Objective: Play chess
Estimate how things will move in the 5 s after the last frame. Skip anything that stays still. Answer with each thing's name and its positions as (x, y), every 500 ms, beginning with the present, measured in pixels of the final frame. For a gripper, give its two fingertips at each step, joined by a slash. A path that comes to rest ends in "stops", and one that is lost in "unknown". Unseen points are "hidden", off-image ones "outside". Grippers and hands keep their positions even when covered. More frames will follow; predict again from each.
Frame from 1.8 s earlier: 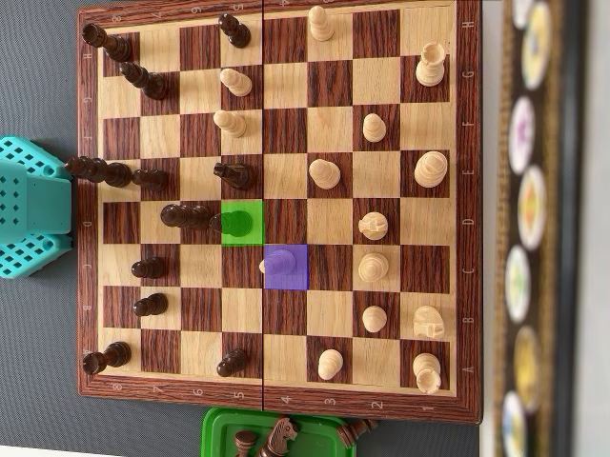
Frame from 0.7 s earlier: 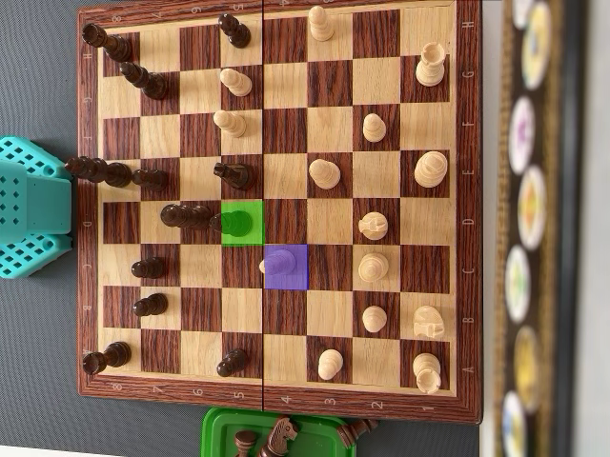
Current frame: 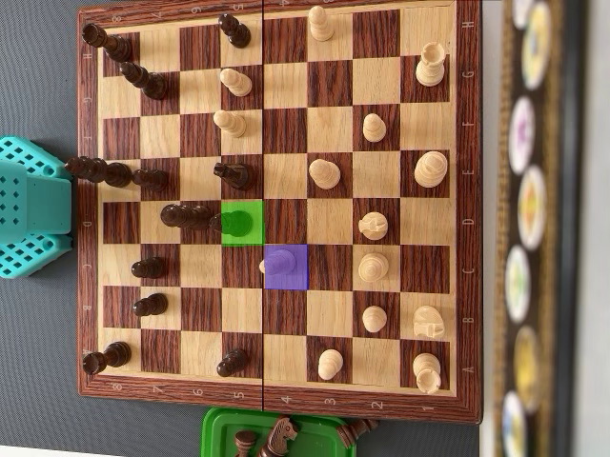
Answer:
gripper: outside outside outside outside outside outside outside outside outside (7, 192)/outside (71, 193)/(59, 229)

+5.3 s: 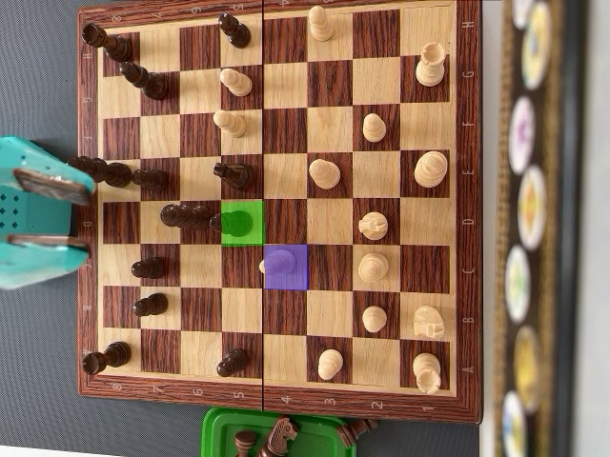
gripper: (111, 198)/(106, 228) (122, 202)/(124, 228) (147, 182)/(150, 207) (182, 189)/(183, 214) (205, 208)/(204, 232) (208, 209)/(207, 240) (223, 211)/(222, 241) (223, 211)/(222, 241) (236, 212)/(235, 241) (236, 212)/(235, 225) (235, 212)/(235, 220)

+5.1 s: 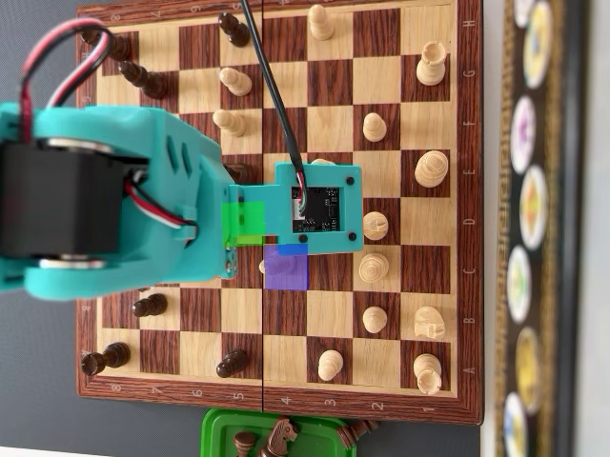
dark brown pawn: hidden hidden hidden (218, 372) (266, 425) (291, 439) (339, 443) (436, 439) stops
gripper: (235, 212)/(235, 220) (213, 218)/(213, 226) (191, 263)/(190, 272) (214, 365)/(212, 374) (263, 432)/(262, 441) (294, 453)/outside (293, 455)/outside (272, 449)/(272, 451) (206, 364)/(205, 365) (200, 275)/(200, 276) (234, 247)/(234, 266)

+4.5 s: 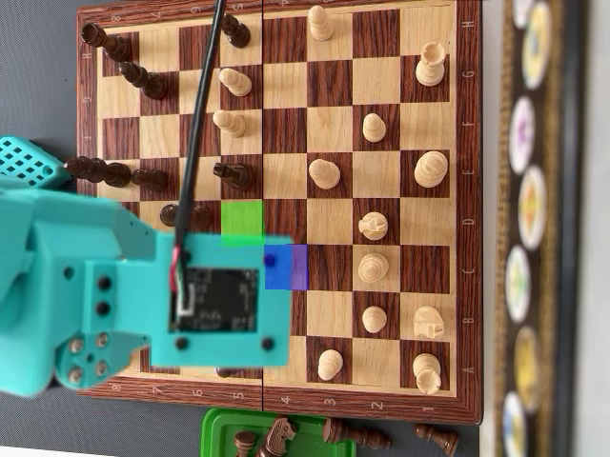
gripper: (200, 275)/(200, 276) (234, 247)/(234, 266) (265, 252)/(265, 281) (268, 251)/(268, 279) (269, 250)/(269, 278) (280, 251)/(280, 278) (279, 251)/(280, 267) (277, 260)/(277, 266) (277, 261)/(277, 267) (278, 257)/(278, 261) (277, 258)/(277, 258)

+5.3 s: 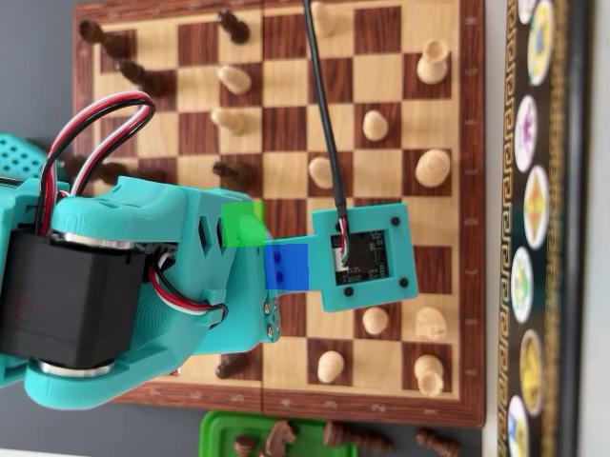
gripper: (277, 258)/(277, 258) (259, 256)/(259, 256) (226, 233)/(226, 233) (217, 213)/(217, 214) (231, 213)/(231, 213) (224, 214)/(224, 214) (232, 213)/(232, 213) (228, 213)/(228, 213) (227, 213)/(227, 213) (227, 213)/(227, 214) (228, 213)/(231, 226)

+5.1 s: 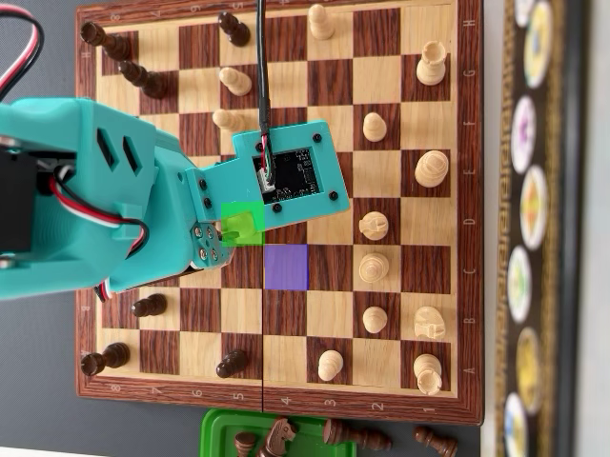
gripper: (228, 213)/(231, 226) (228, 213)/(231, 227) (229, 226)/(232, 241) (167, 243)/(167, 262) (100, 222)/(98, 241) (100, 184)/(99, 207) outside outside outside outside outside

